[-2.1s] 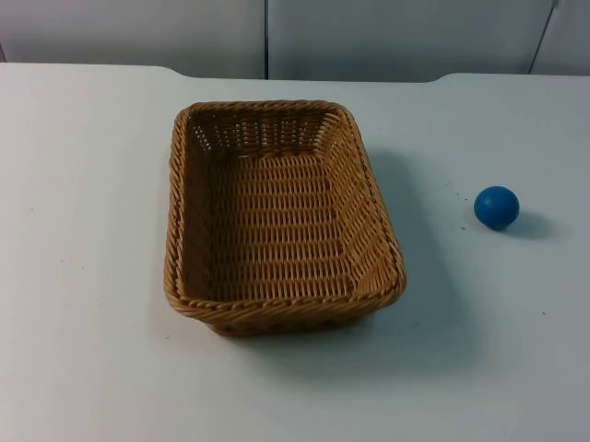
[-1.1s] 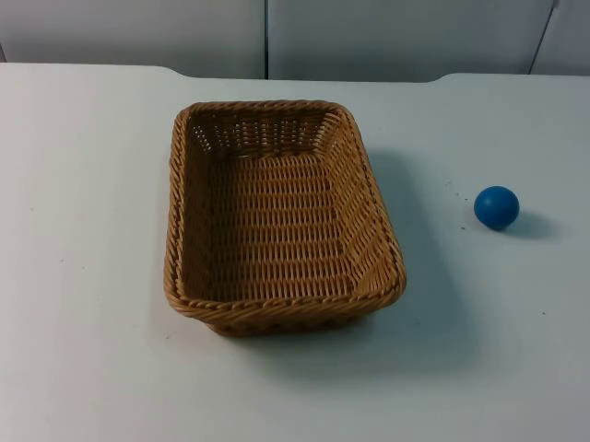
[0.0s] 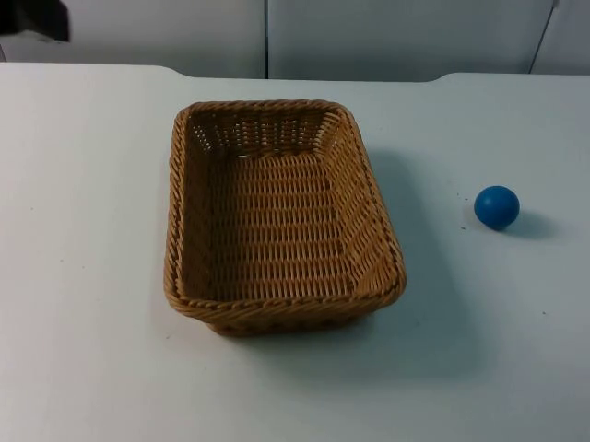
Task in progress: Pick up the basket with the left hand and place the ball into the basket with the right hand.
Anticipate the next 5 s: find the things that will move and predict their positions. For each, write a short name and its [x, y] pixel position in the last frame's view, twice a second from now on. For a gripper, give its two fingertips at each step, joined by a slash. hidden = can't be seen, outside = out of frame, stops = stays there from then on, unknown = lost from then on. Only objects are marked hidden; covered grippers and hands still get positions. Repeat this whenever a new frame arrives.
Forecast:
brown wicker basket: [280, 219] [280, 219] [280, 219] [280, 219] [280, 219] [280, 219] [297, 222] [290, 228] [273, 150] [278, 134] [278, 126]
left gripper: [0, 63]/[67, 41] [64, 103]/[156, 82] [121, 137]/[232, 121] [150, 148]/[251, 145] [163, 181]/[259, 180] [164, 225]/[258, 218] [191, 215]/[222, 218] [188, 213]/[218, 216] [164, 110]/[201, 120] [162, 100]/[198, 107] [158, 92]/[193, 98]

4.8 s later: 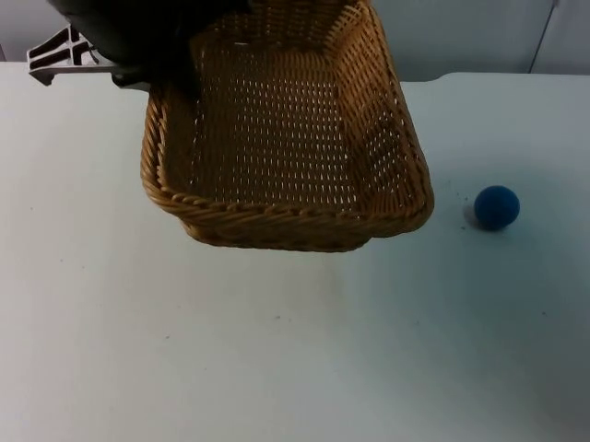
brown wicker basket: [281, 123] [272, 130] [265, 131] [257, 133] [255, 137] [253, 140] [248, 143] [244, 145] [241, 147] stops
blue ball: [497, 207] [497, 207] [497, 207] [497, 207] [497, 207] [497, 207] [497, 207] [497, 207] [497, 207] [497, 207] [509, 155]
left gripper: [160, 93]/[195, 99] [154, 90]/[190, 98] [148, 88]/[184, 97] [143, 87]/[179, 96] [140, 88]/[177, 99] [138, 91]/[175, 103] [135, 94]/[172, 105] [132, 95]/[170, 107] [131, 95]/[168, 108] stops
right gripper: outside outside outside [565, 86]/[588, 88] [490, 131]/[588, 133] [469, 170]/[564, 170] [453, 205]/[542, 199] [454, 219]/[532, 211] [461, 220]/[526, 212] [470, 219]/[520, 212] [484, 166]/[530, 161]

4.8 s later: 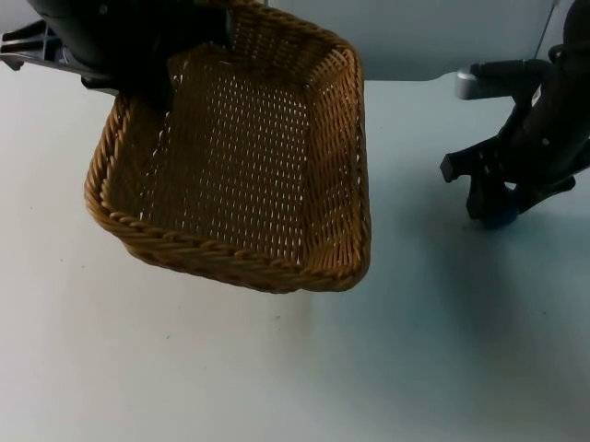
brown wicker basket: [237, 149] [237, 149] [237, 149] [242, 148] [242, 147] [242, 147] [237, 128] [228, 97] [235, 88] [244, 92] [251, 94]
blue ball: [497, 207] [522, 96] [512, 4] hidden hidden [296, 33] [295, 37] [294, 42] [292, 60] [301, 83] [314, 88]
left gripper: [128, 97]/[166, 110] [128, 97]/[166, 110] [128, 97]/[166, 110] [130, 97]/[169, 111] [131, 98]/[170, 111] [132, 98]/[170, 111] [123, 85]/[161, 96] [108, 63]/[144, 71] [115, 56]/[153, 66] [123, 56]/[163, 67] [129, 56]/[170, 66]
right gripper: [475, 217]/[517, 212] [495, 108]/[544, 103] [482, 16]/[537, 10] outside outside [270, 48]/[318, 32] [269, 51]/[317, 35] [268, 56]/[316, 40] [266, 75]/[313, 58] [253, 90]/[329, 71] outside

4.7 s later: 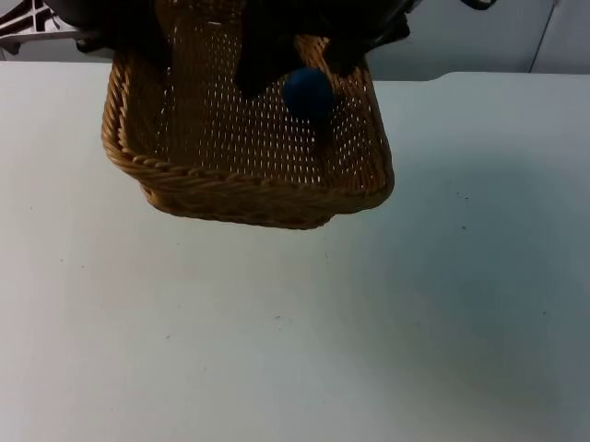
brown wicker basket: [246, 96] [254, 92] [262, 88] [268, 91] [270, 87] [269, 77] [271, 98] [281, 160] [308, 212] [318, 226] [317, 222]
blue ball: [308, 93] [319, 85] [329, 77] [339, 81] [346, 75] [350, 64] [342, 105] [313, 235] [350, 308] [378, 303] [344, 274]
left gripper: [125, 57]/[165, 68] [131, 55]/[173, 65] [137, 53]/[182, 63] [143, 55]/[189, 66] [145, 48]/[192, 60] [145, 36]/[193, 47] [154, 59]/[194, 64] [170, 135]/[202, 134] [202, 191]/[233, 192] [215, 203]/[245, 207] [213, 204]/[243, 207]

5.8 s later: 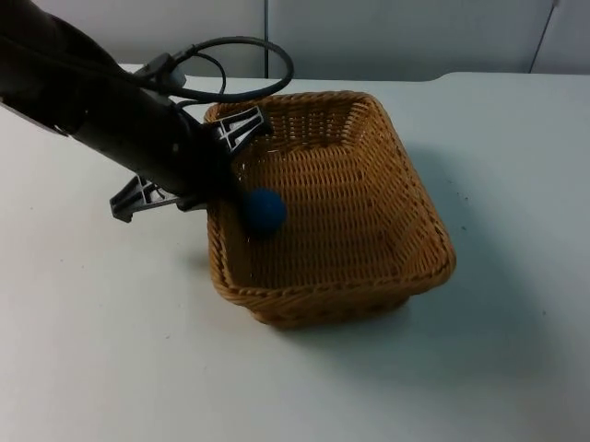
brown wicker basket: [323, 210] [319, 225] stops
blue ball: [262, 212] [263, 229] stops
left gripper: [216, 205]/[245, 203] [212, 220]/[246, 209] [197, 227]/[274, 204] [169, 177]/[255, 162] [33, 74]/[139, 92] outside outside outside outside outside outside

